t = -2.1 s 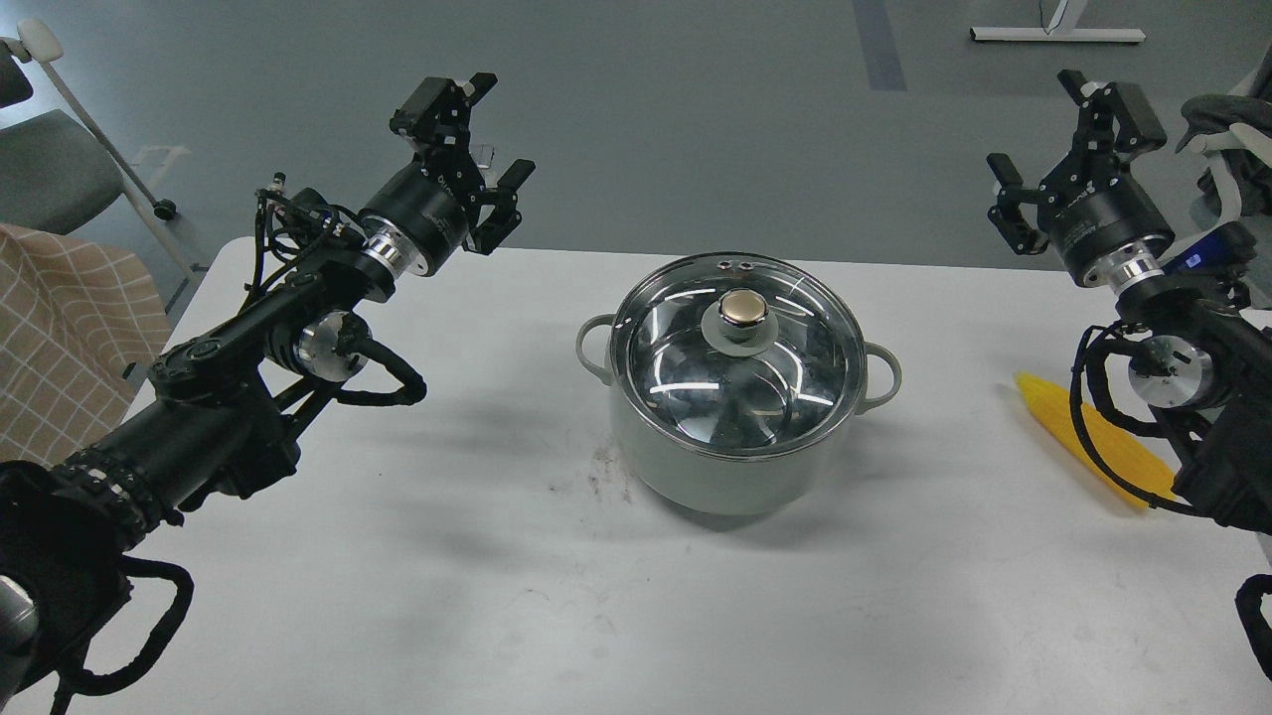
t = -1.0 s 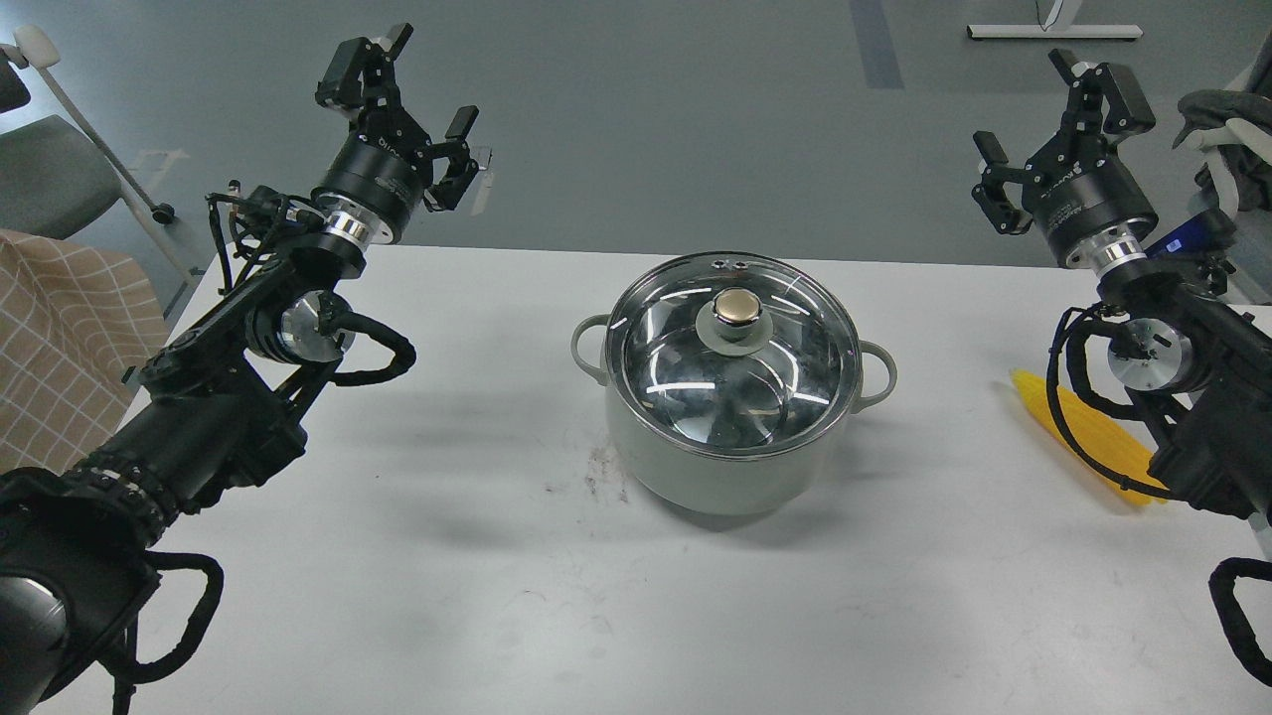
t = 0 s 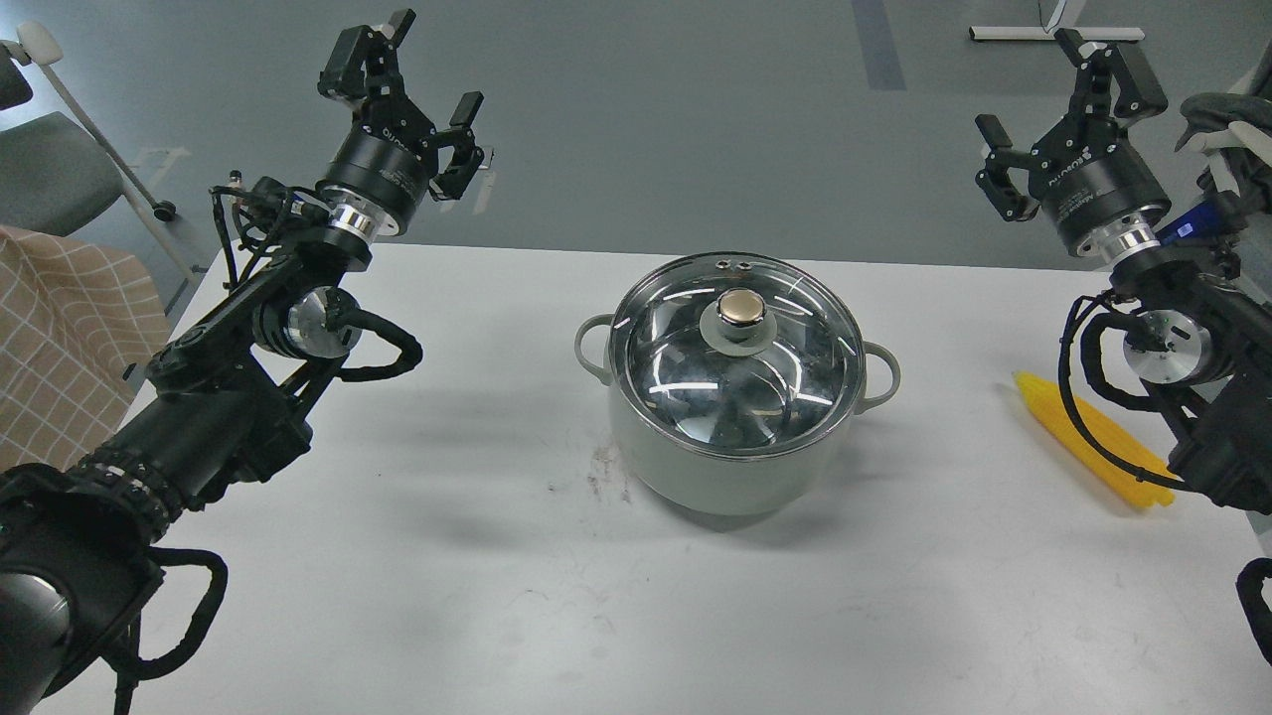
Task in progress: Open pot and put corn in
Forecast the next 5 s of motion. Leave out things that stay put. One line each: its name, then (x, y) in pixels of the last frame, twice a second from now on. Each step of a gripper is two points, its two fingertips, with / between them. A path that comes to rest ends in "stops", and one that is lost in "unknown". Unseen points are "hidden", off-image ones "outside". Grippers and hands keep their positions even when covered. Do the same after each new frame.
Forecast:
glass pot lid with brass knob: (735, 353) (735, 353) (735, 353) (735, 353) (735, 353) (739, 355) (622, 321) (389, 263) (374, 342) (373, 404) (359, 434)
robot's left gripper: (403, 18)/(470, 92) outside (800, 269)/(755, 188) (799, 327)/(759, 256) (779, 334)/(749, 282) (775, 329)/(756, 296) (773, 212)/(754, 173) (409, 178)/(384, 138) (396, 309)/(371, 281) (392, 361)/(366, 339) (374, 396)/(346, 374)
robot's right gripper: (1062, 43)/(986, 121) (1132, 41)/(1050, 123) (1187, 63)/(1098, 142) (1197, 71)/(1104, 149) (1195, 73)/(1103, 151) (1193, 74)/(1101, 151) (1192, 75)/(1100, 153) (1187, 78)/(1095, 156) (1179, 89)/(1089, 165) stops

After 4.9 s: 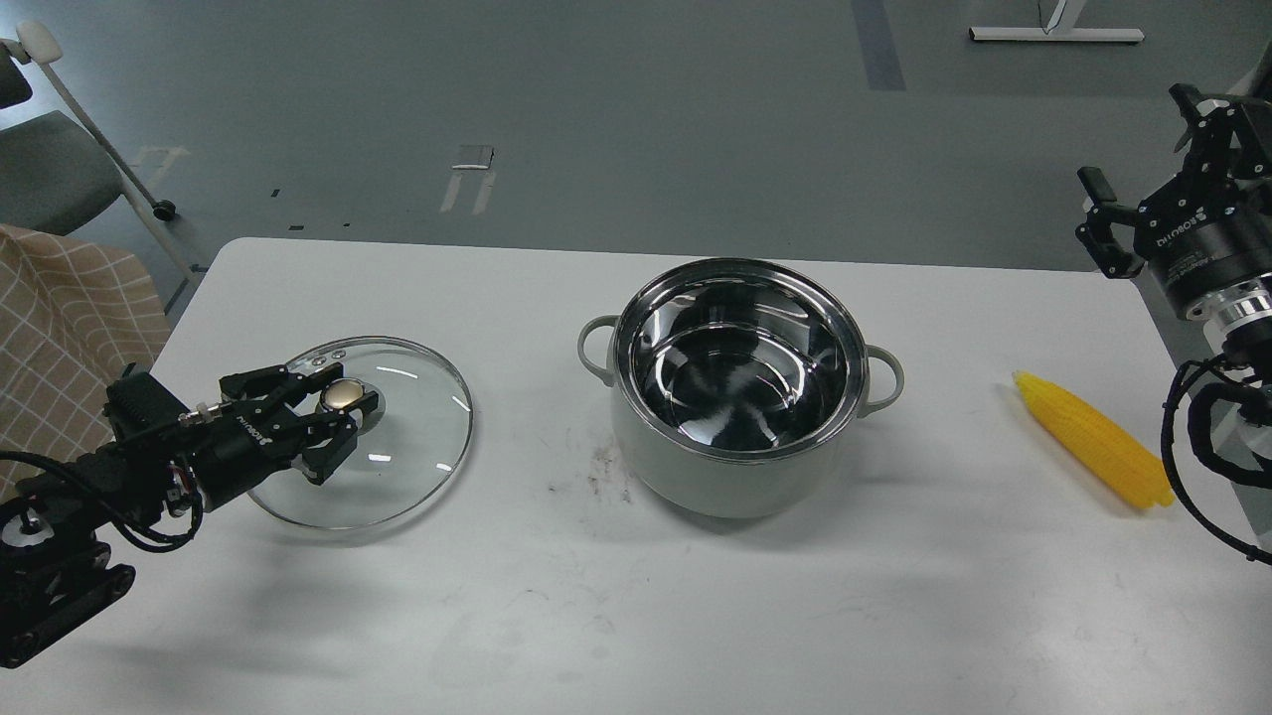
yellow corn cob: (1095, 439) (1095, 439) (1095, 439) (1095, 439) (1095, 439) (1095, 439) (1096, 437) (1099, 424) (990, 248) (837, 235) (771, 310)
robot's left gripper: (374, 395)/(347, 374) (386, 411)/(351, 384) (373, 392)/(318, 354) (316, 31)/(286, 66) outside/(407, 40) outside/(422, 44) outside/(422, 53) outside/(422, 49) outside/(421, 48) outside/(419, 66) outside/(418, 66)
robot's right gripper: (1179, 97)/(1090, 172) (1174, 100)/(1087, 175) (1183, 96)/(1095, 172) (1270, 28)/(1230, 115) (1182, 308)/(1264, 291) (1145, 422)/(1221, 384) (1083, 464)/(1113, 448) (1100, 446)/(1100, 446) (1038, 233)/(1038, 233) (798, 300)/(798, 300) (754, 356)/(756, 352)

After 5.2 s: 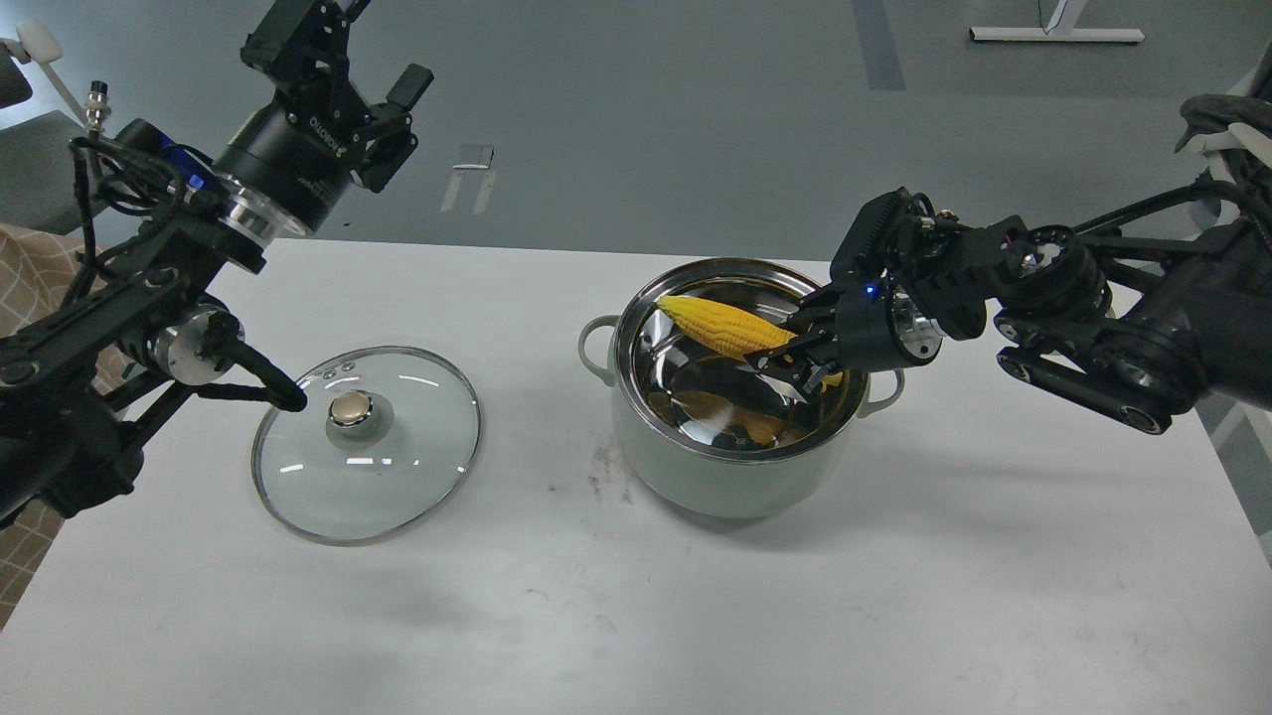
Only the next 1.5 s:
yellow corn cob: (747, 338) (745, 350) (742, 366) (739, 379)
robot's right gripper: (760, 369)/(766, 358) (751, 392)/(781, 340) (741, 261)/(793, 218) outside/(948, 5)

